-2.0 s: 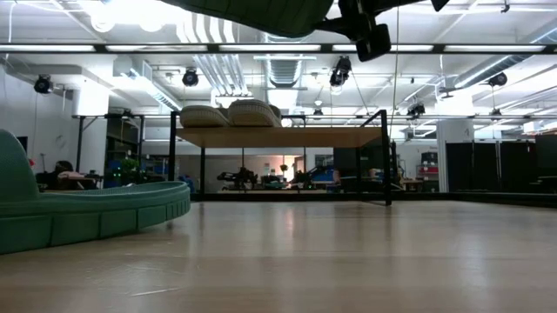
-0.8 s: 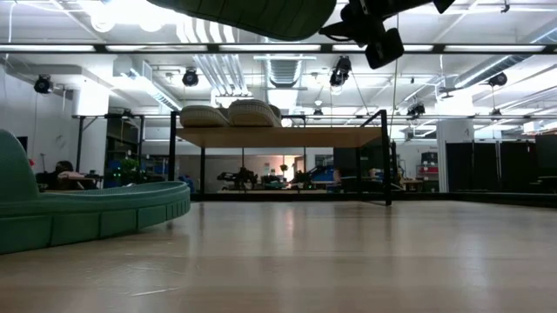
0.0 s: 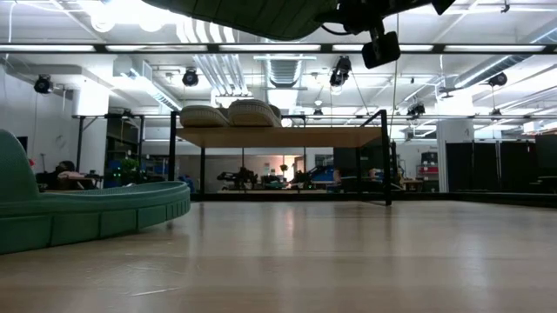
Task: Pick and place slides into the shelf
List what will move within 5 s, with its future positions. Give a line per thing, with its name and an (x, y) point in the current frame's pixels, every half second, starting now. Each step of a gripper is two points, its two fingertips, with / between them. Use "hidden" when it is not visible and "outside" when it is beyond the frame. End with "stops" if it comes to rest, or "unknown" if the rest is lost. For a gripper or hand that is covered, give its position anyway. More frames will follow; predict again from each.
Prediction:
green slide sandal: (240, 5) (244, 2) (253, 2) (286, 16) (308, 10) (331, 17) (332, 19) (328, 13) (320, 8) (307, 6) (295, 4)
robot's right gripper: (317, 11)/(318, 15) (317, 10)/(318, 13) (327, 10)/(328, 13) (347, 20)/(348, 23) (360, 4)/(361, 7) outside outside outside outside outside outside

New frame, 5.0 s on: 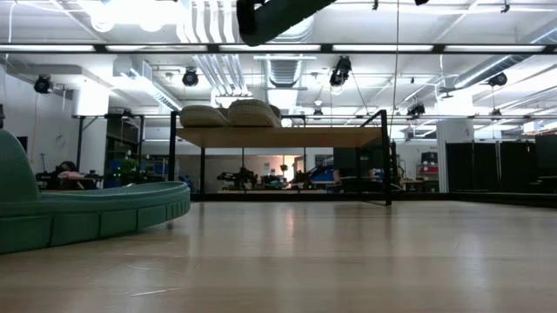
green slide sandal: (295, 4) (290, 6) (286, 4) (282, 3) (278, 2) (277, 2) (278, 2) (278, 3) (278, 4) (278, 5) (282, 7)
robot's right gripper: outside outside outside outside outside outside outside outside outside/(339, 2) outside outside/(335, 1)

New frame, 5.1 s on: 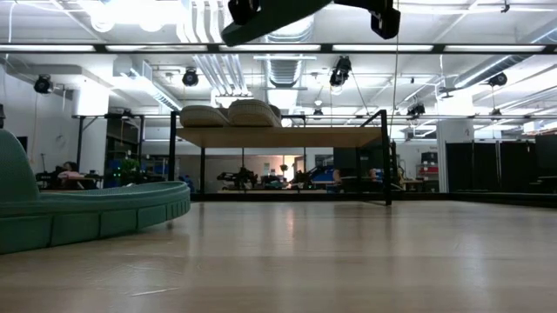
green slide sandal: (283, 7) (286, 6) (290, 4) (300, 7) (318, 11) (338, 15) (343, 23) (335, 22) (341, 25) stops
robot's right gripper: outside/(335, 1) outside/(331, 7) outside (334, 3)/(334, 7) (350, 8)/(351, 11) (368, 12)/(369, 16) (362, 25)/(363, 28) (350, 24)/(350, 27) (354, 26)/(354, 29) stops

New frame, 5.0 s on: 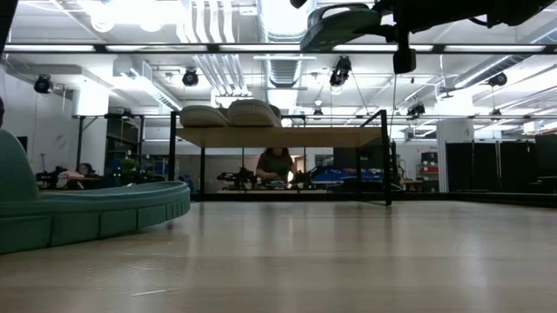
green slide sandal: (339, 26) (339, 27) (338, 26) (338, 26) (337, 26) (333, 32) (331, 23) (331, 21) (330, 20) (330, 21) (329, 29)
robot's left gripper: outside outside outside/(327, 4) outside/(323, 11) outside/(322, 7) outside/(314, 7) outside/(312, 13) outside/(311, 10) (310, 2)/(310, 3) stops
robot's right gripper: (352, 27)/(353, 30) (352, 27)/(352, 31) (352, 26)/(352, 29) (351, 21)/(351, 25) (351, 22)/(351, 25) (346, 25)/(346, 28) (342, 11)/(342, 15) (342, 6)/(342, 10) (342, 3)/(342, 6) outside/(342, 6) outside/(342, 9)

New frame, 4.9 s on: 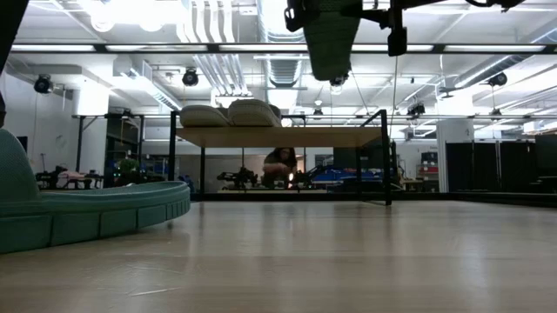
green slide sandal: (331, 30) (323, 29) (316, 28) (313, 34) (316, 49) (321, 64) (322, 89) (316, 99) (311, 106) (308, 110) (308, 114)
robot's left gripper: (308, 3)/(308, 3) (304, 3)/(304, 3) (298, 1)/(298, 1) (300, 0)/(300, 0) (302, 24)/(302, 24) (302, 35)/(302, 35) (304, 57)/(304, 57) (303, 70)/(303, 70) (298, 84)/(298, 84) (294, 94)/(294, 94) (297, 104)/(298, 105)
robot's right gripper: outside/(341, 8) outside/(343, 6) outside outside outside outside stops

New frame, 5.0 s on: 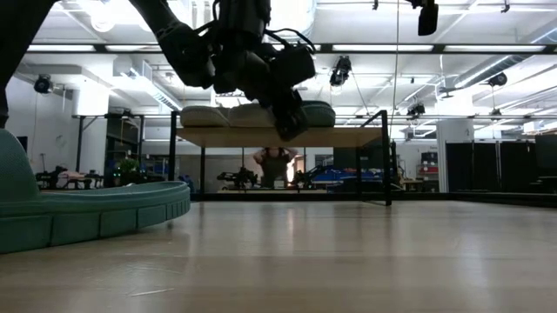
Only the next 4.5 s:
robot's left gripper: (297, 104)/(298, 105) (296, 98)/(302, 108) (299, 93)/(307, 101) (299, 95)/(307, 103) (296, 92)/(303, 98) (291, 50)/(299, 52) outside outside outside outside
robot's right gripper: outside outside outside outside outside outside (366, 19)/(369, 30) (356, 52)/(356, 52) (350, 80)/(350, 80) (342, 108)/(342, 108)

